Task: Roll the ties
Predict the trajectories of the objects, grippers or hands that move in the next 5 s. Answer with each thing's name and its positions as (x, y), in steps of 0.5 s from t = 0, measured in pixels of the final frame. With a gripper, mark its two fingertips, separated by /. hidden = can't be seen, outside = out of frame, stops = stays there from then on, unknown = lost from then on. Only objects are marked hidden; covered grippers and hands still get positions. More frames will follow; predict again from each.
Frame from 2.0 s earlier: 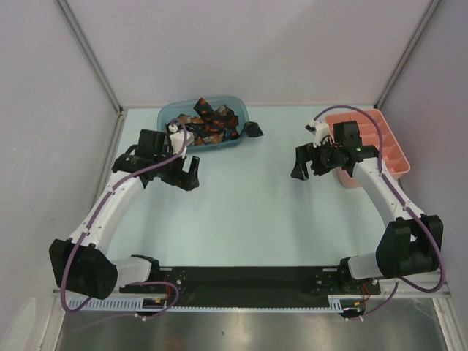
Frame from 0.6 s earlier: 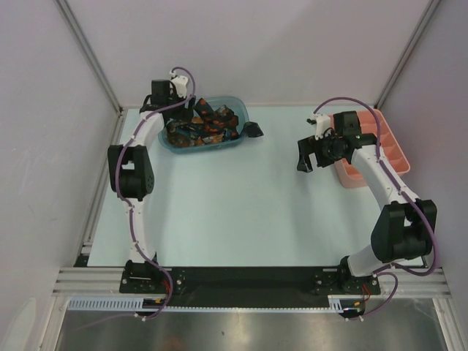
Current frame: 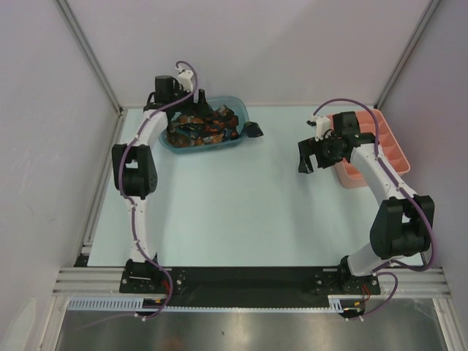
black tie with orange flowers: (212, 121) (212, 121) (212, 121) (212, 121) (208, 111) (221, 106) (214, 168) (206, 187) (199, 190) (199, 192) (209, 195)
robot's left gripper: (196, 105)/(211, 110) (210, 120)/(223, 125) (209, 121)/(222, 127) (213, 123)/(218, 126) (209, 79)/(209, 79) (236, 38)/(236, 38) (171, 141)/(171, 141) (137, 193)/(158, 200) (143, 187)/(162, 198) (138, 178)/(157, 188) (140, 179)/(156, 190)
robot's right gripper: (300, 170)/(319, 163) (302, 170)/(322, 163) (304, 169)/(324, 162) (304, 169)/(324, 162) (304, 164)/(324, 157) (308, 157)/(327, 151) (292, 165)/(310, 157) (250, 166)/(264, 157) (231, 150)/(243, 149) (233, 156)/(233, 156) (265, 159)/(265, 159)

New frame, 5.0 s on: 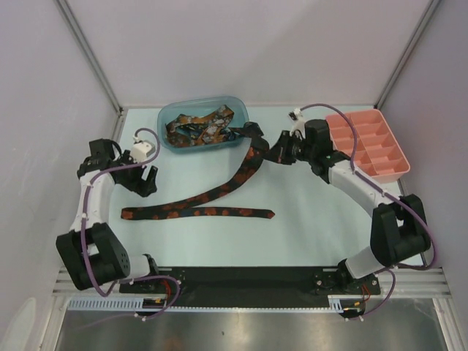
black tie with orange flowers: (208, 195) (221, 202) (222, 202) (220, 201) (220, 201) (223, 201) (225, 201) (224, 201) (230, 205) (245, 206) (255, 211)
robot's left gripper: (139, 179)/(156, 189) (159, 187)/(168, 202) (164, 203)/(168, 214) (145, 206)/(149, 215) (145, 195)/(151, 207) (167, 191)/(170, 207) (175, 192)/(178, 208) (173, 186)/(177, 206) (177, 181)/(181, 201) (213, 183)/(209, 202) (223, 190)/(218, 208)
robot's right gripper: (263, 157)/(263, 157) (286, 182)/(288, 183) (280, 162)/(289, 161) (267, 159)/(277, 157) (270, 158)/(270, 158) (304, 167)/(304, 167) (278, 161)/(291, 160) (274, 160)/(274, 160) (314, 183)/(314, 183) (357, 198)/(357, 198) (369, 205)/(376, 210)

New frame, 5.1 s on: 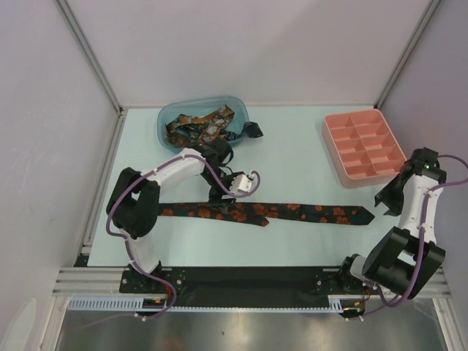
black tie with orange flowers: (257, 212) (257, 212) (257, 212) (258, 212) (260, 211) (262, 211) (265, 211) stops
robot's left gripper: (233, 196)/(226, 212) (249, 217)/(243, 228) (246, 220)/(241, 228) (245, 218)/(242, 224) (251, 212)/(251, 212) (260, 210)/(260, 210) (274, 205)/(274, 205) (278, 210)/(278, 210) (284, 211)/(284, 211) (294, 212)/(294, 212) (289, 198)/(287, 215)
robot's right gripper: (376, 205)/(384, 212) (364, 191)/(374, 195) (359, 190)/(370, 194) (356, 190)/(368, 194) (355, 192)/(366, 196) (352, 200)/(362, 203) (347, 204)/(354, 207) (345, 203)/(352, 205) (343, 203)/(350, 205) (329, 205)/(335, 207) (315, 208)/(321, 209)

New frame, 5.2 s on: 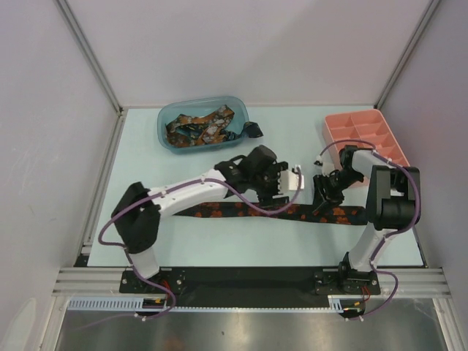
robot's left gripper: (279, 181)/(280, 203) (233, 172)/(240, 192) (189, 181)/(195, 202) (206, 193)/(204, 215) (208, 199)/(207, 206) (200, 198)/(200, 206) (177, 190)/(180, 209) (153, 187)/(156, 205) (152, 192)/(155, 207) (165, 191)/(166, 212) (173, 193)/(172, 203)
robot's right gripper: (312, 210)/(320, 211) (312, 211)/(315, 211) (328, 209)/(328, 209) (334, 211)/(334, 211) (333, 209)/(333, 209) (328, 207)/(328, 207) (318, 199)/(326, 197) (281, 207)/(294, 195) (299, 214)/(305, 202) (299, 213)/(307, 197) (266, 185)/(276, 175)

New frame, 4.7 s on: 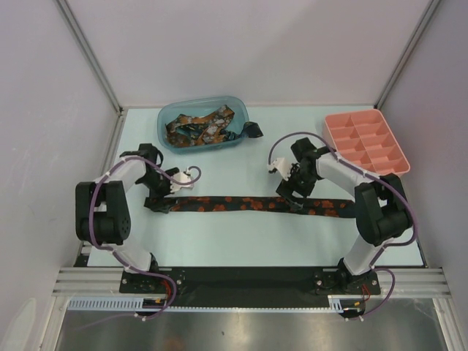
robot's left gripper: (168, 192)/(168, 212) (174, 194)/(173, 202) (176, 188)/(176, 209) (182, 191)/(180, 207) (182, 198)/(181, 204) (158, 184)/(161, 202) (151, 189)/(152, 205) (150, 195)/(151, 203) (153, 193)/(153, 199) (173, 190)/(173, 196) (185, 191)/(185, 197)
robot's right gripper: (293, 209)/(302, 192) (256, 186)/(265, 179) (232, 191)/(241, 184) (219, 194)/(228, 188) (213, 192)/(220, 186) (202, 195)/(207, 191) (198, 198)/(203, 193) (199, 198)/(202, 193) (198, 198)/(202, 193) (200, 196)/(204, 194) (191, 188)/(195, 188)

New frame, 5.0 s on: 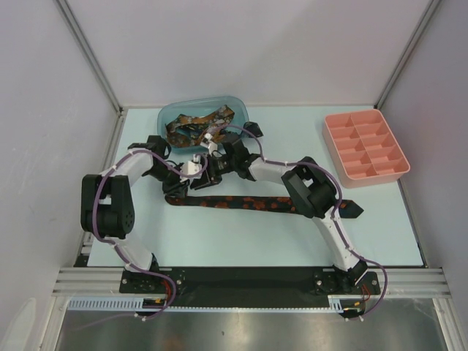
robot's left gripper: (185, 191)/(185, 197) (188, 192)/(188, 198) (189, 191)/(189, 203) (180, 188)/(182, 205) (184, 197)/(184, 204) (184, 193)/(184, 205) (193, 191)/(192, 210) (194, 196)/(194, 204) (191, 191)/(191, 205) (180, 191)/(181, 199) (193, 192)/(193, 199)
robot's right gripper: (191, 188)/(195, 188) (189, 193)/(194, 195) (190, 195)/(190, 195) (194, 198)/(194, 198) (194, 199)/(196, 200) (195, 200)/(195, 200) (195, 199)/(195, 199) (195, 198)/(195, 198) (200, 198)/(200, 198) stops

